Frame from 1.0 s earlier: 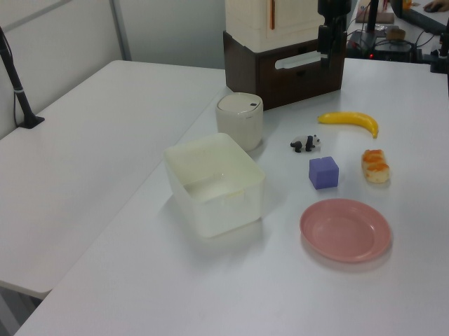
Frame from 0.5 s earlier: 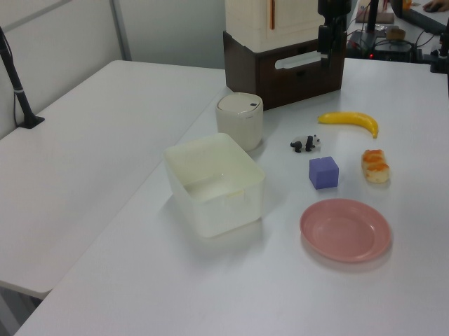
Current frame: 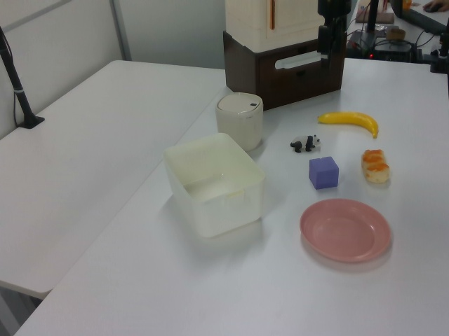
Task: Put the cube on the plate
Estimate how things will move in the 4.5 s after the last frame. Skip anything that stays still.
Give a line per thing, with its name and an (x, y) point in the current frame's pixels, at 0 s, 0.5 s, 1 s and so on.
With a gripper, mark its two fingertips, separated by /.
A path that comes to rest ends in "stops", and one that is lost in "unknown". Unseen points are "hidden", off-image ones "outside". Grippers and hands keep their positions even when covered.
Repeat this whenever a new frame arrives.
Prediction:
purple cube: (323, 173) (323, 173) (323, 173) (323, 173) (323, 173) (323, 172) (331, 167) (350, 182) (370, 222) (364, 231)
gripper: (336, 52)/(326, 66) (333, 59)/(325, 74) (329, 85)/(327, 101) (335, 135)/(338, 154) (331, 151)/(334, 170) (324, 163)/(328, 178) (327, 159)/(331, 171) (346, 168)/(355, 182) (353, 187)/(367, 213) (334, 154)/(339, 178)

